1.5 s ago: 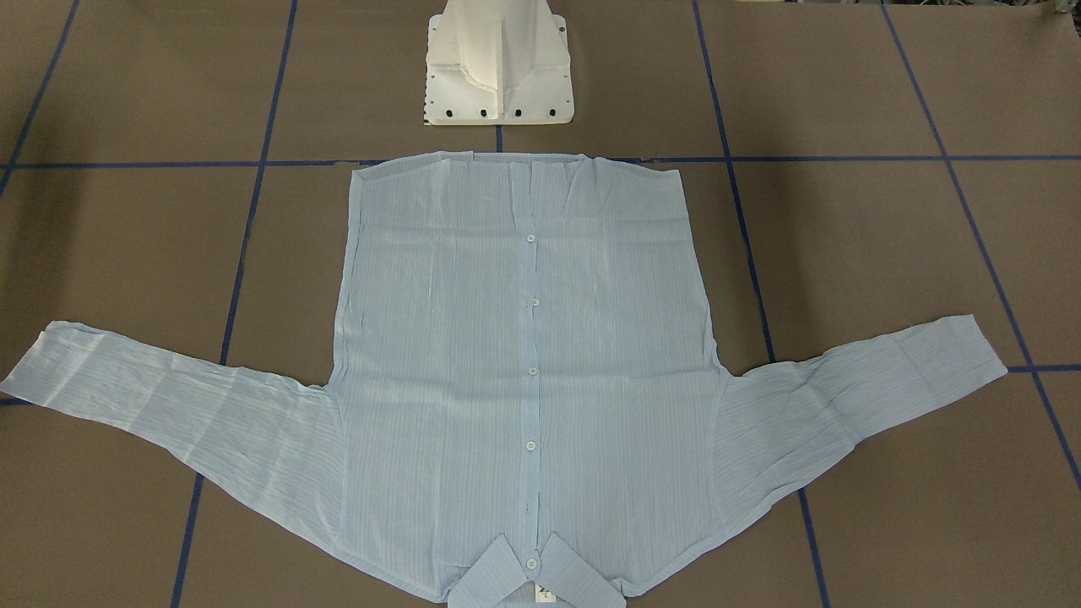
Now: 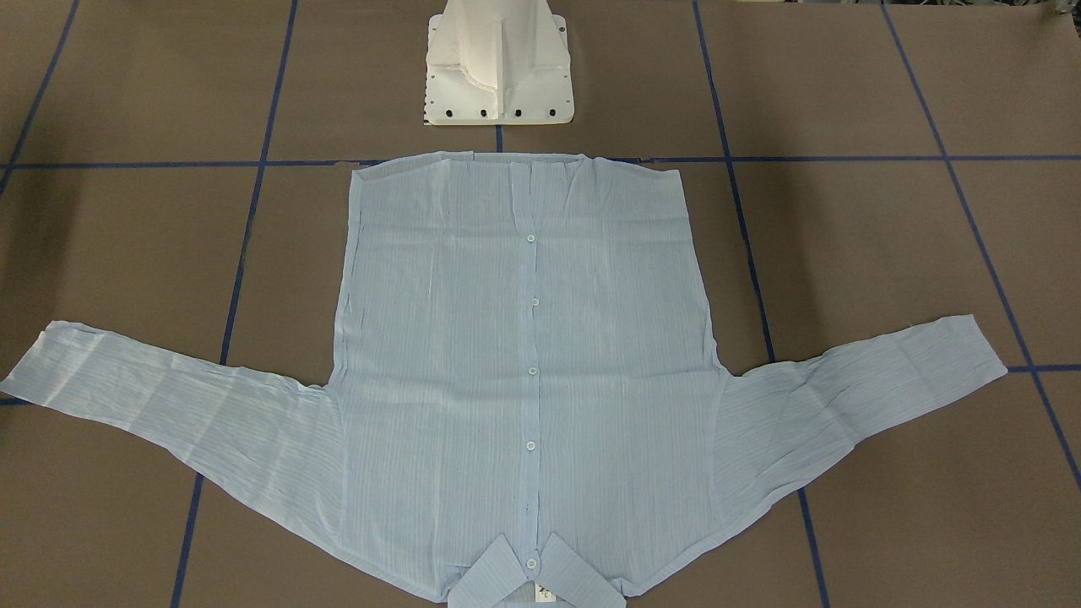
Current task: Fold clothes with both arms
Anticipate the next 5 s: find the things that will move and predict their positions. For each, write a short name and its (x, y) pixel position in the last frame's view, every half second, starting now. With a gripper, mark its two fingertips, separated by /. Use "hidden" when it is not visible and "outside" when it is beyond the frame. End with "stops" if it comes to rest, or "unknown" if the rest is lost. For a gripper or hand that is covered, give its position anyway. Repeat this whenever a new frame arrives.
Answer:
robot's right gripper: outside outside (11, 367)/outside (16, 371)/outside (15, 380)/outside (13, 387)/outside (27, 382)/outside (25, 381)/outside (11, 384)/(11, 384) (30, 364)/(30, 364) (143, 362)/(143, 362)

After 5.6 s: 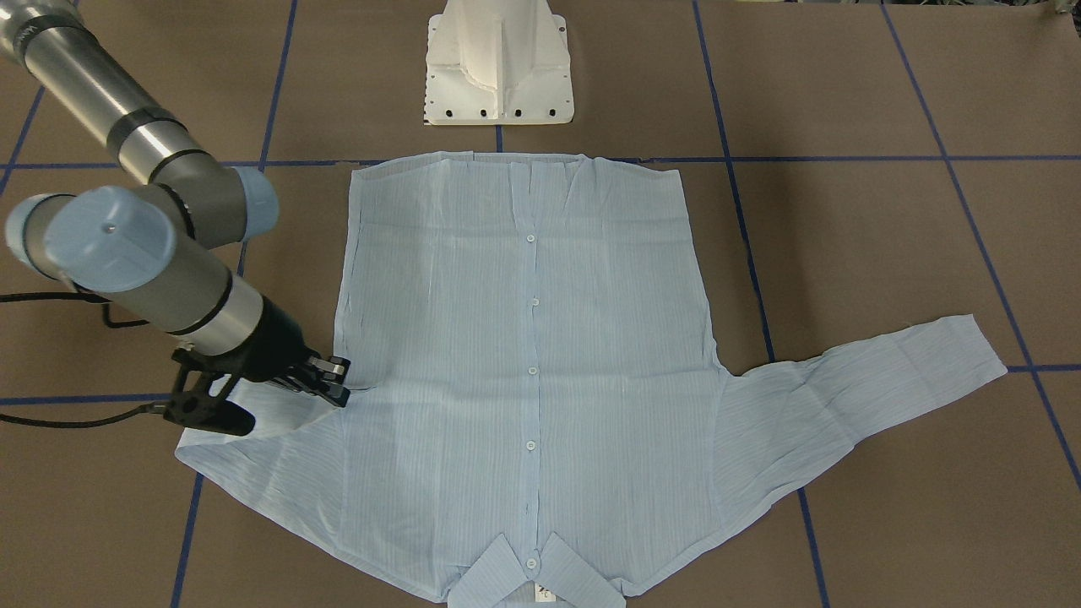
robot's left gripper: outside outside outside outside outside outside outside (1032, 326)/(988, 326) (994, 320)/(956, 322) stops
robot's right gripper: (341, 398)/(341, 398) (518, 422)/(518, 422) (621, 393)/(621, 393) (638, 390)/(638, 390) (669, 394)/(619, 393) (645, 365)/(575, 360) (533, 343)/(468, 338) (491, 336)/(428, 331) (486, 336)/(424, 331) (482, 335)/(421, 330) (476, 330)/(415, 326)

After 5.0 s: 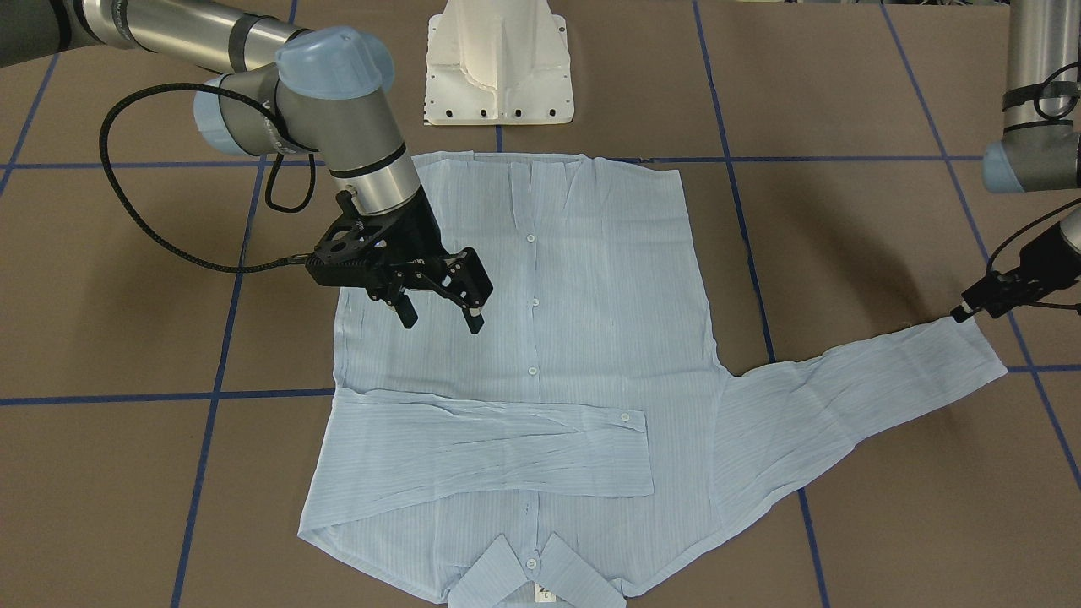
light blue button-up shirt: (561, 387) (561, 387) (561, 387) (561, 387) (554, 387) (547, 387) (537, 386) (527, 385) stops
robot's left gripper: (987, 315)/(953, 319) (978, 314)/(949, 317) (970, 315)/(957, 317) (962, 318)/(961, 318) (938, 331)/(938, 331) (795, 363)/(795, 363) (563, 375)/(562, 375) (451, 363)/(451, 363) (426, 354)/(426, 354) (436, 347)/(392, 349) (511, 308)/(452, 305)
robot's right gripper: (476, 330)/(415, 326) (473, 330)/(412, 326) (473, 330)/(412, 325) (473, 329)/(412, 325) (443, 318)/(383, 315) (378, 327)/(320, 320) (317, 334)/(259, 325) (284, 344)/(225, 334) (267, 347)/(208, 335) (276, 340)/(217, 329) (373, 263)/(317, 260)

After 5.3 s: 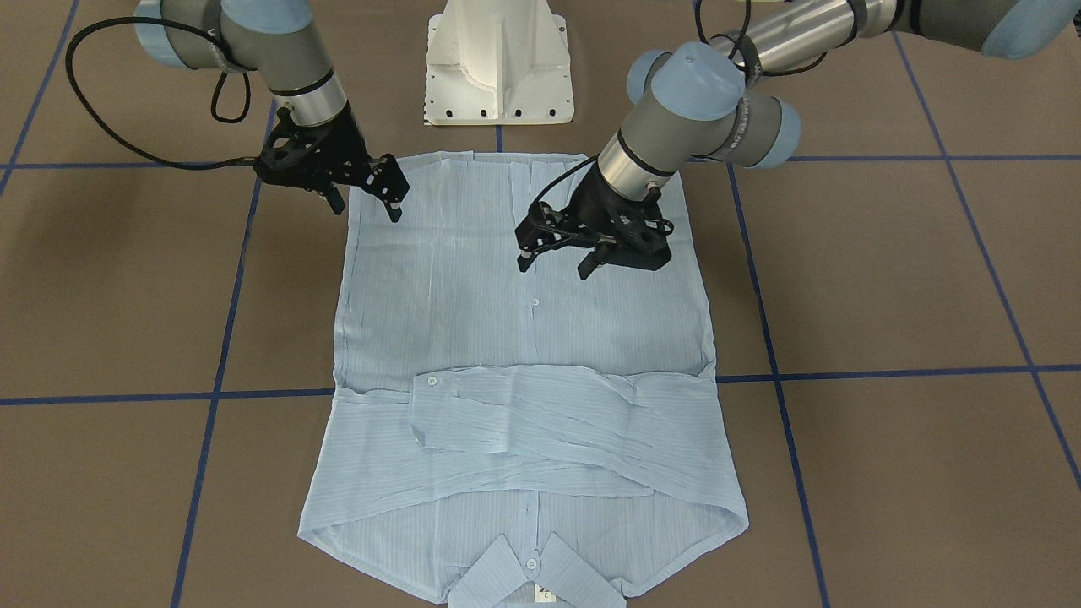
robot's left gripper: (576, 278)/(521, 270) (641, 285)/(588, 277) (652, 289)/(600, 281) (657, 291)/(605, 285) (657, 290)/(605, 284) (654, 289)/(603, 283) (654, 289)/(602, 284) (663, 284)/(613, 281) (704, 227)/(657, 223) (697, 195)/(654, 194) (688, 179)/(648, 179)
robot's right gripper: (396, 220)/(343, 213) (390, 195)/(341, 183) (383, 189)/(338, 176) (378, 190)/(337, 177) (370, 189)/(350, 183) (372, 186)/(351, 179) (367, 182)/(359, 179) (361, 172)/(360, 172) stops

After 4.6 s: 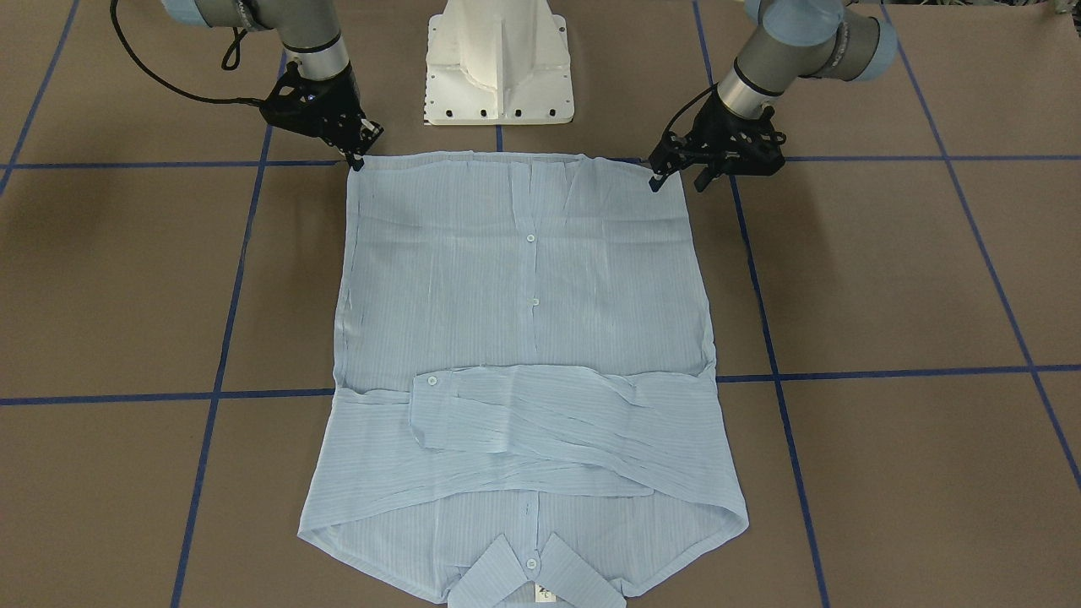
light blue button-up shirt: (525, 385) (525, 385) (525, 385) (525, 385) (525, 385) (525, 384) (525, 384) (519, 367) (513, 348) (509, 340) (510, 350)
robot's left gripper: (694, 191)/(652, 190) (688, 178)/(650, 179) (686, 178)/(656, 179) (686, 178)/(662, 179) (680, 175)/(662, 176) (676, 174)/(665, 175) (672, 166)/(672, 166) (669, 139)/(669, 139) (651, 111)/(651, 111) (642, 119)/(642, 119) (671, 162)/(671, 162)
robot's right gripper: (358, 169)/(358, 169) (359, 169)/(358, 169) (359, 169)/(358, 169) (359, 169)/(358, 169) (358, 169)/(358, 169) (358, 169)/(358, 169) (359, 169)/(359, 169) (351, 144)/(351, 144) (337, 116)/(336, 116) (338, 127)/(337, 127) (313, 161)/(312, 161)

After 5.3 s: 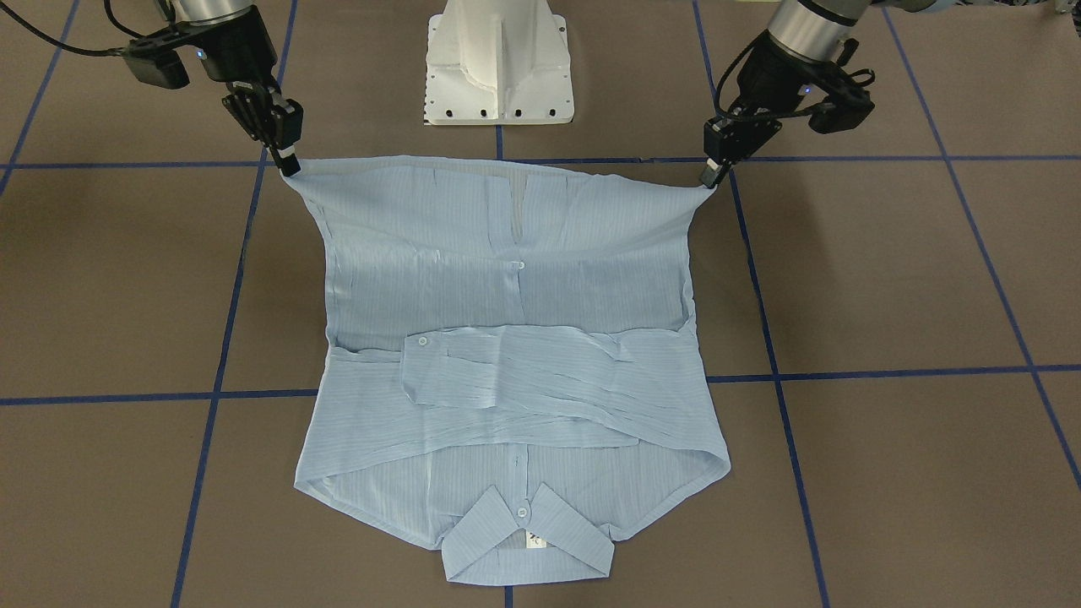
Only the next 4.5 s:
light blue button-up shirt: (510, 356) (512, 390) (515, 406) (515, 415) stops
robot's left gripper: (706, 187)/(706, 187) (722, 257)/(722, 257) (724, 334)/(724, 334) (740, 401)/(740, 401) (740, 446)/(740, 447) (740, 465)/(739, 465) (738, 460)/(731, 464) (742, 448)/(724, 456) (749, 442)/(730, 448) (756, 444)/(738, 450)
robot's right gripper: (292, 176)/(292, 176) (294, 231)/(293, 231) (308, 302)/(308, 302) (307, 370)/(307, 369) (311, 425)/(311, 424) (309, 448)/(309, 448) (306, 460)/(305, 459) (323, 463)/(306, 447) (317, 384)/(291, 366) (346, 334)/(317, 315)

